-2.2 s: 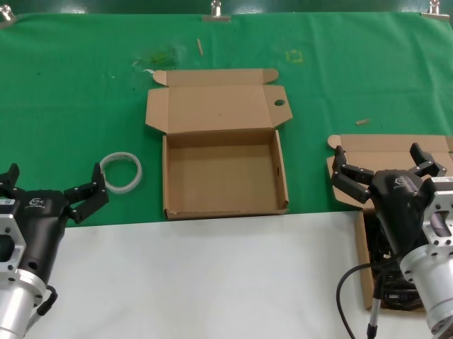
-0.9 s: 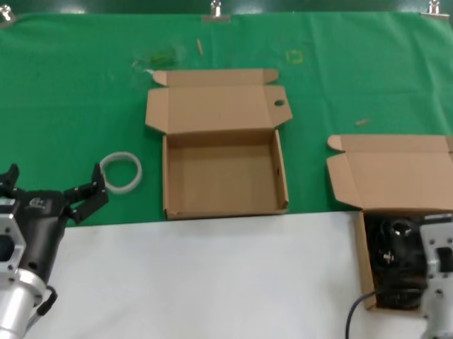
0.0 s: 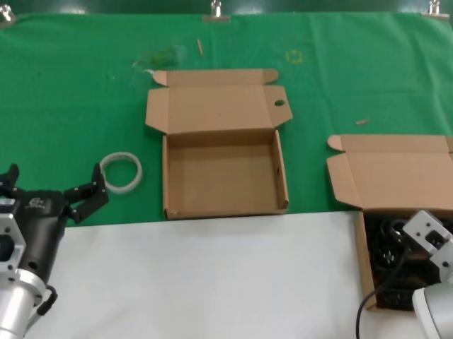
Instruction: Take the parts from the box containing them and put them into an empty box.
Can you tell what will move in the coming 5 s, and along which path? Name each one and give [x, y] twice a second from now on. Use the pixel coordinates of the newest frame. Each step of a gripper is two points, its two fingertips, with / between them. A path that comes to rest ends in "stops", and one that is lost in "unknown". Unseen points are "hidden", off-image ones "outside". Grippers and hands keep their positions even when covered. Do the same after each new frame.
bundled black power cord: [422, 234] [422, 234] [425, 233] [427, 232] [419, 220] [369, 163] [292, 134] [234, 152] [246, 169] [238, 169] [237, 169]
robot's right gripper: [431, 259]/outside [418, 253]/outside [411, 252]/[449, 214] [421, 247]/[444, 225] [437, 244]/[446, 236] [416, 189]/[425, 181] [261, 126]/[269, 117] [245, 170]/[251, 162] [250, 176]/[257, 168] [250, 176]/[266, 157] [261, 160]/[298, 136]

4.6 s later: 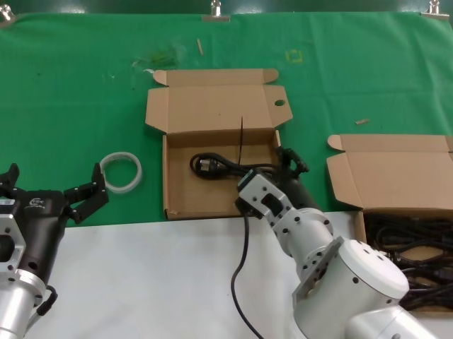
robot's right gripper: [252, 173]/[271, 153] [264, 158]/[306, 133] [281, 148]/[346, 126] [305, 141]/[378, 128] [331, 144]/[405, 139] [342, 149]/[415, 147] stops

